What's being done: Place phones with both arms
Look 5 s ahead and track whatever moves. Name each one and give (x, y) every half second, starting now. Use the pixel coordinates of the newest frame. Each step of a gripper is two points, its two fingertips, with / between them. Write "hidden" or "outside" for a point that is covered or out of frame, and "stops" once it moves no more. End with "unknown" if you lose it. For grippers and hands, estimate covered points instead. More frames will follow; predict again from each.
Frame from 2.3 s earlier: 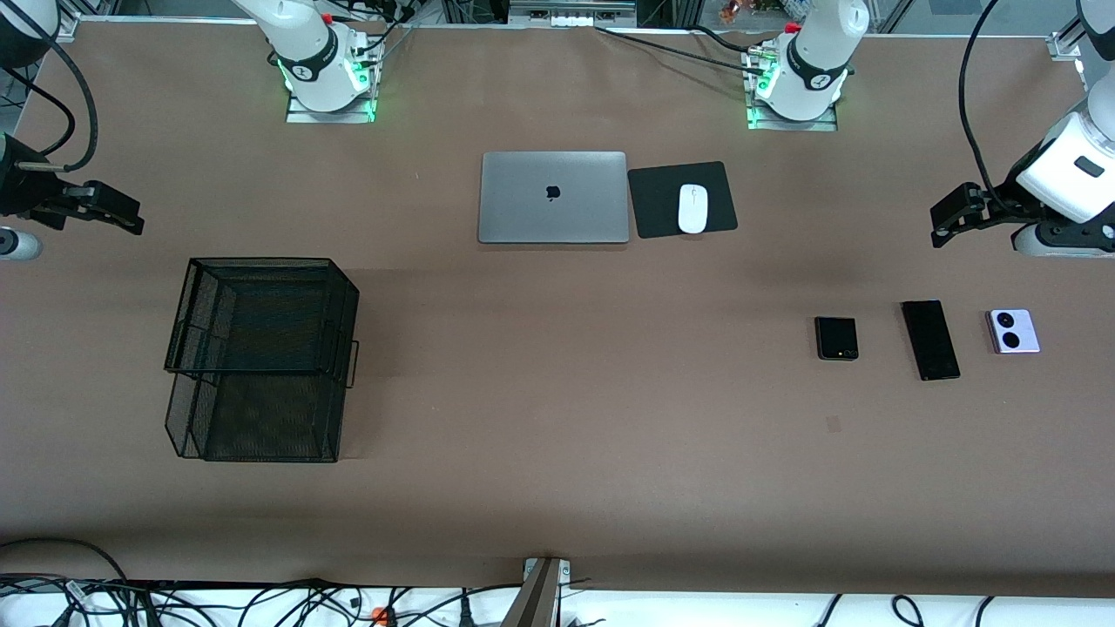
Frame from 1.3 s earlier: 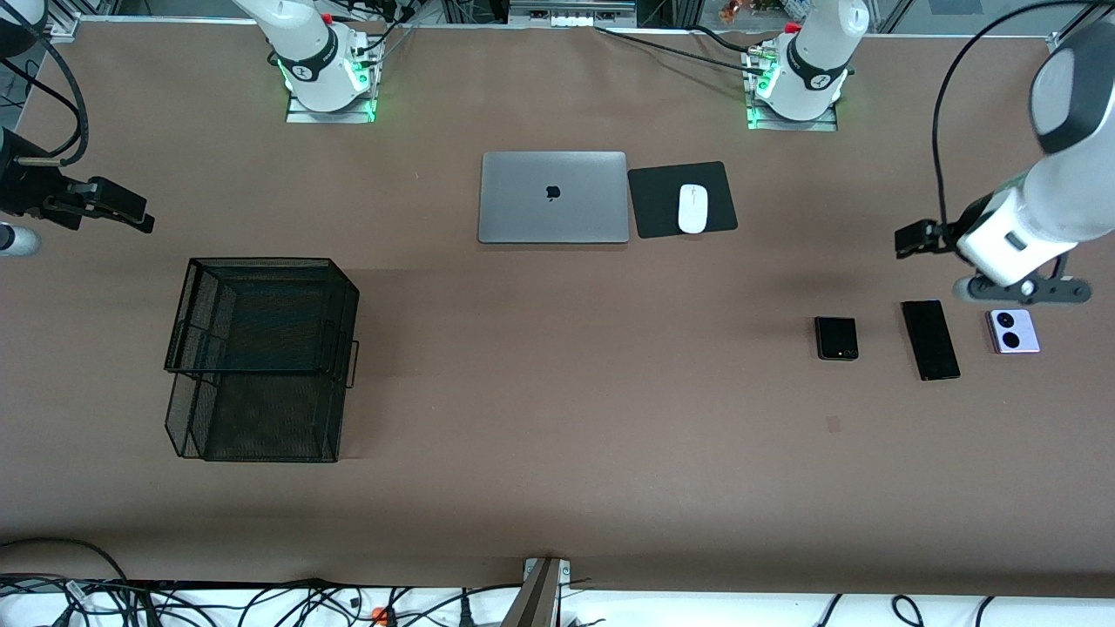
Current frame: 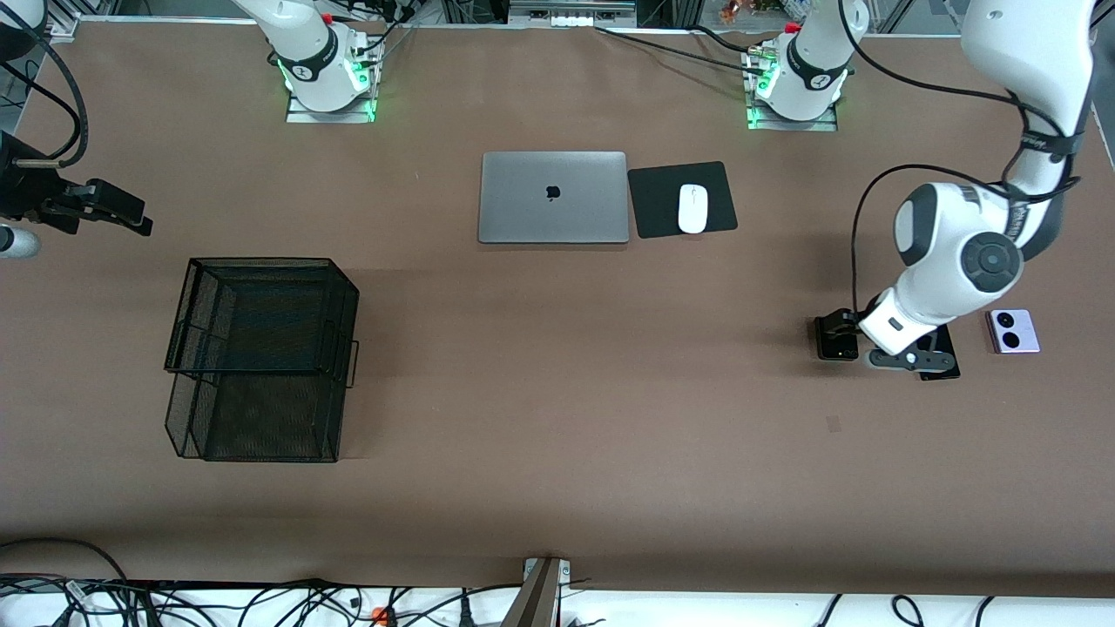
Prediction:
small black flip phone: (836, 338) (836, 338) (836, 338) (836, 338) (837, 338) (840, 340) hidden hidden (533, 308) stops
robot's left gripper: (831, 333)/(879, 336) (824, 335)/(870, 337) (819, 336)/(864, 337) (813, 333)/(856, 334) (817, 336)/(854, 337) (796, 329)/(839, 333) (622, 311)/(662, 315) (525, 313)/(562, 317) (510, 303)/(553, 306) (582, 319)/(634, 314) (745, 341)/(806, 338)
robot's right gripper: (80, 228)/(147, 230) (80, 228)/(147, 230) (80, 228)/(146, 230) (80, 229)/(147, 231) (80, 229)/(147, 231) (79, 229)/(146, 231) (79, 229)/(146, 231) (86, 233)/(152, 234) (113, 249)/(179, 248) (162, 274)/(225, 273) (325, 298)/(382, 305)

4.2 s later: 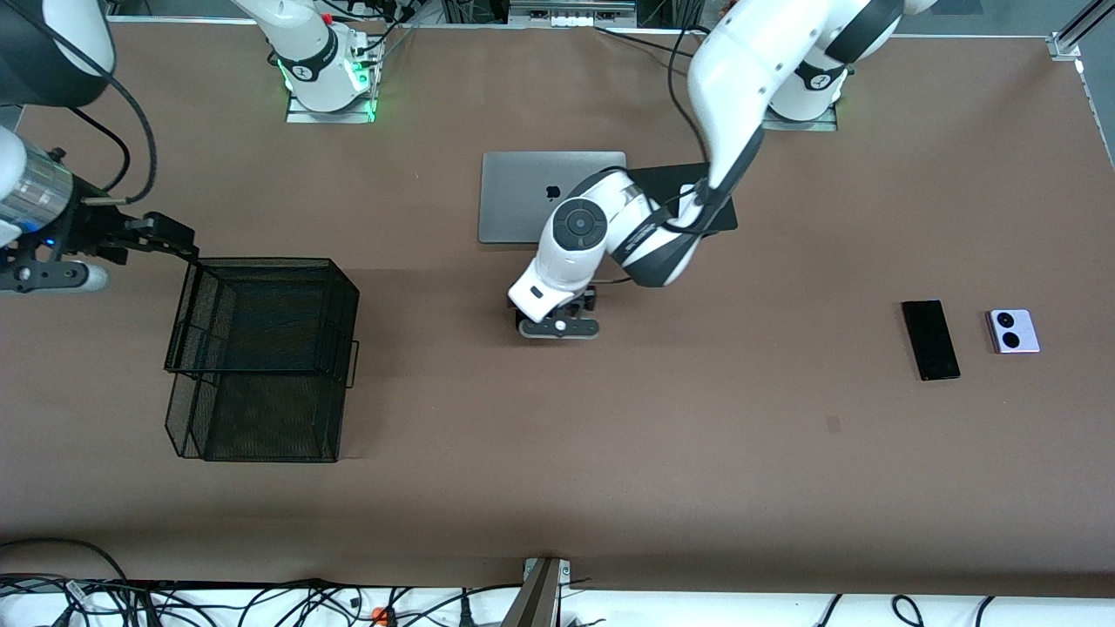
small black flip phone: (533, 308) (533, 308) (533, 308) (533, 308) hidden hidden hidden hidden (473, 284) (300, 305) (195, 326)
robot's left gripper: (522, 309)/(568, 310) (649, 330)/(705, 325) (794, 328)/(859, 328) (876, 287)/(949, 291) (897, 282)/(970, 285) stops
robot's right gripper: (128, 258)/(192, 257) (214, 288)/(274, 290) (413, 291)/(467, 301) (518, 281)/(566, 292) (511, 312)/(555, 322) (511, 313)/(555, 318) (515, 309)/(556, 314) (515, 311)/(553, 315) (440, 290)/(487, 295) (265, 306)/(318, 308) (153, 327)/(205, 323)

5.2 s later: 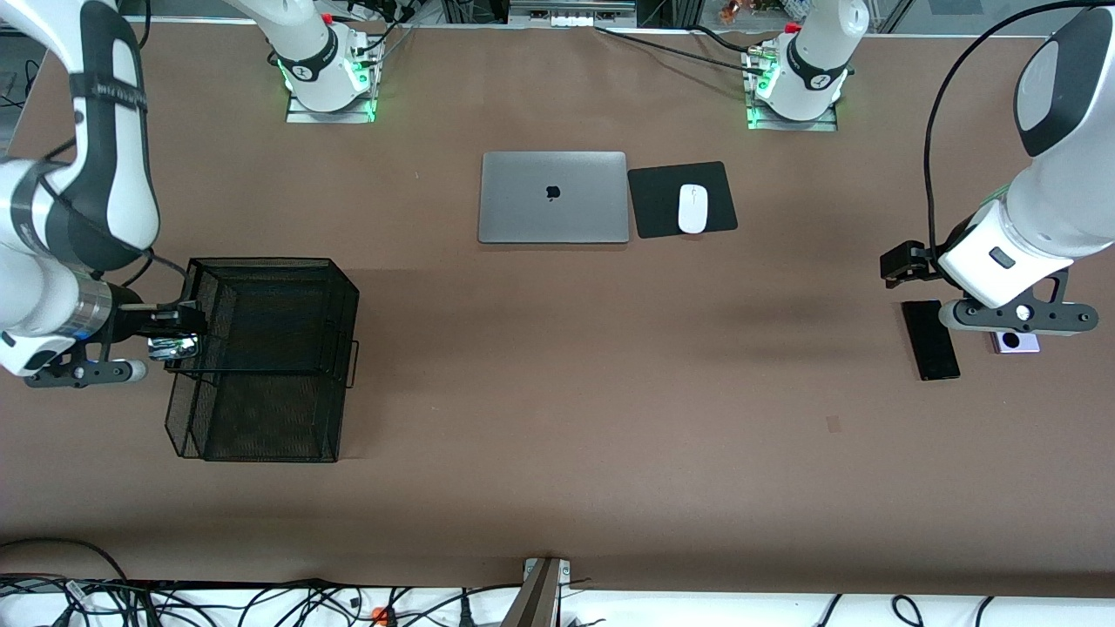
small black flip phone: (176, 333) (207, 329) (220, 326) stops
robot's left gripper: (891, 280)/(964, 283) (893, 280)/(966, 283) (897, 281)/(970, 284) (905, 281)/(977, 283) (931, 325)/(991, 322) (941, 344)/(990, 342) (915, 349)/(961, 349) (917, 344)/(962, 343) (917, 344)/(961, 341) stops
robot's right gripper: (155, 330)/(202, 328) (189, 323)/(231, 323) (198, 321)/(241, 324) (183, 323)/(234, 326) (140, 290)/(197, 291) (125, 264)/(187, 267) (105, 255)/(169, 259) stops

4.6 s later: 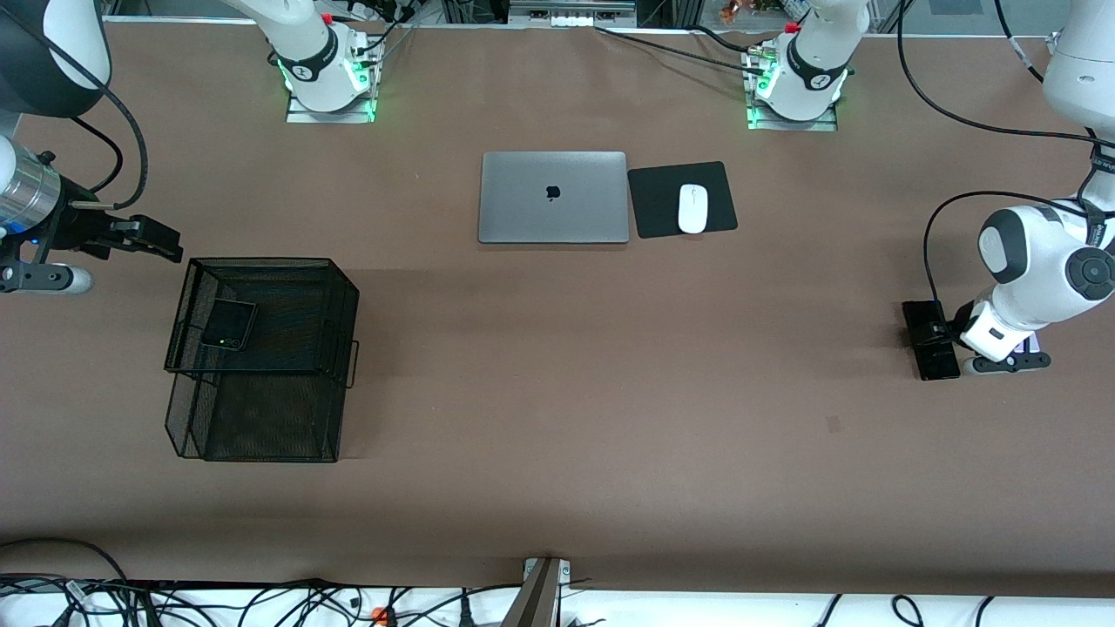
long black smartphone: (930, 340) (934, 341) (937, 342) (941, 343) (892, 349) (745, 336) (622, 327) (569, 326) (560, 322) stops
robot's left gripper: (916, 344)/(960, 340) (910, 341)/(952, 336) (906, 339)/(945, 334) (921, 341)/(957, 338) (886, 343)/(927, 348) (724, 326)/(765, 334) (583, 319)/(621, 321) (553, 324)/(589, 324) (543, 317)/(580, 318) (533, 313)/(570, 313) (558, 333)/(605, 329)

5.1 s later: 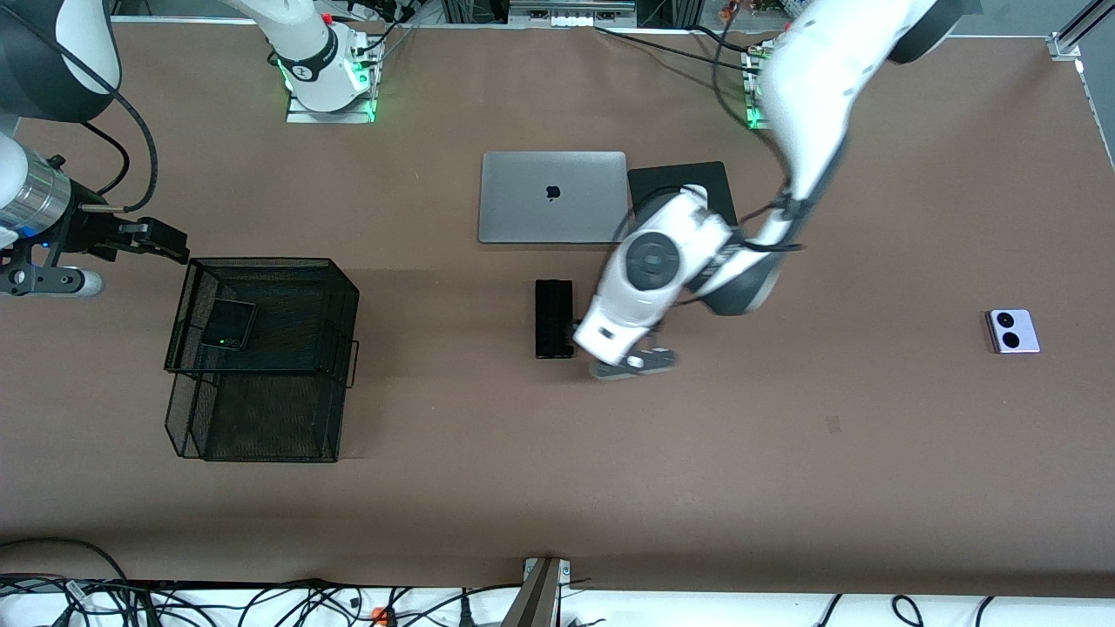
long black smartphone: (554, 319) (554, 319) (554, 319) (554, 319) (554, 319) (554, 319) (554, 319) (553, 318) (546, 317) (540, 315) (518, 309)
lilac flip phone: (1012, 331) (1012, 331) (1012, 331) (1012, 331) (1012, 331) (1012, 331) (1012, 331) (1006, 333) (982, 341) (958, 349) (903, 354)
robot's left gripper: (580, 340)/(628, 333) (695, 351)/(748, 335) (877, 362)/(928, 345) (1000, 363)/(1056, 357) (1033, 360)/(1084, 362) (1003, 347)/(1047, 348) (998, 337)/(1041, 338) (993, 331)/(1032, 332) (997, 335)/(1033, 336) (1004, 343)/(1047, 349) (878, 351)/(921, 365)
robot's right gripper: (117, 255)/(183, 258) (154, 259)/(220, 257) (303, 274)/(365, 278) (476, 288)/(530, 293) (529, 311)/(578, 313) (535, 327)/(580, 329) (538, 324)/(583, 325) (534, 328)/(579, 331) (531, 325)/(575, 329) (535, 326)/(571, 329) (495, 317)/(536, 321)

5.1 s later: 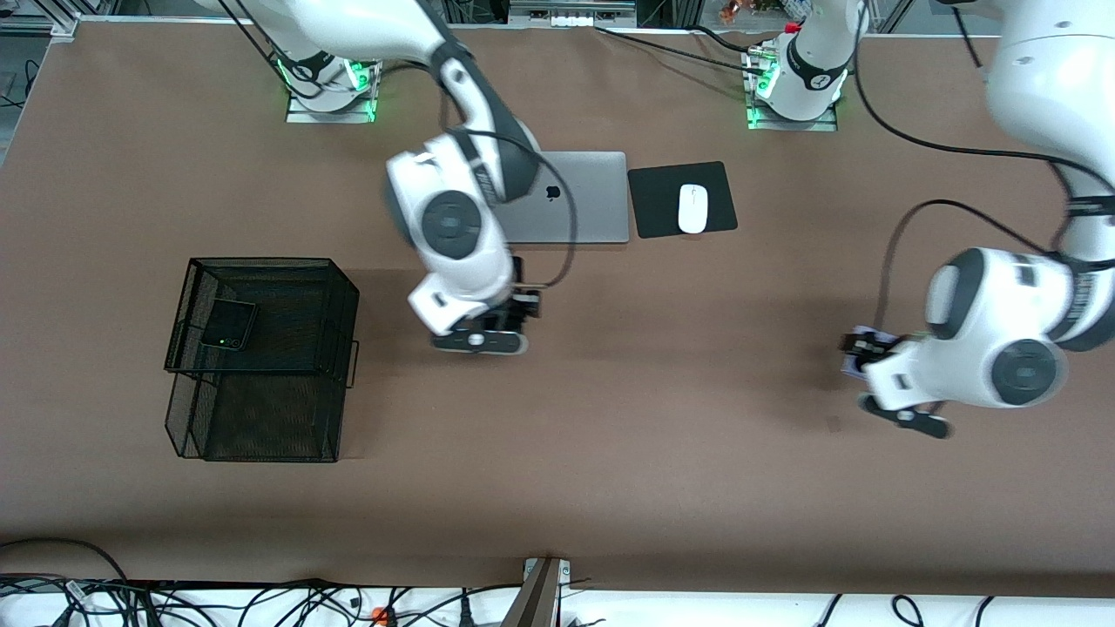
long black smartphone: (504, 305) (410, 301) (317, 298) (284, 302) (288, 311) stops
lilac flip phone: (869, 354) hidden hidden hidden hidden (557, 312) (557, 312) (557, 312) hidden hidden (557, 312)
robot's left gripper: (846, 347)/(889, 363) (694, 327)/(735, 340) (562, 309)/(601, 315) (535, 307)/(573, 311) (565, 312)/(614, 313) (698, 324)/(758, 324) (857, 328)/(922, 334) (957, 252)/(1036, 252) (941, 246)/(1017, 247) stops
robot's right gripper: (474, 313)/(517, 316) (330, 301)/(375, 298) (261, 304)/(302, 298) (262, 312)/(302, 309) (270, 322)/(310, 320) (260, 325)/(311, 321) (285, 301)/(340, 302) (443, 287)/(495, 293) (525, 304)/(572, 306) (528, 321)/(573, 322) (538, 316)/(582, 316)

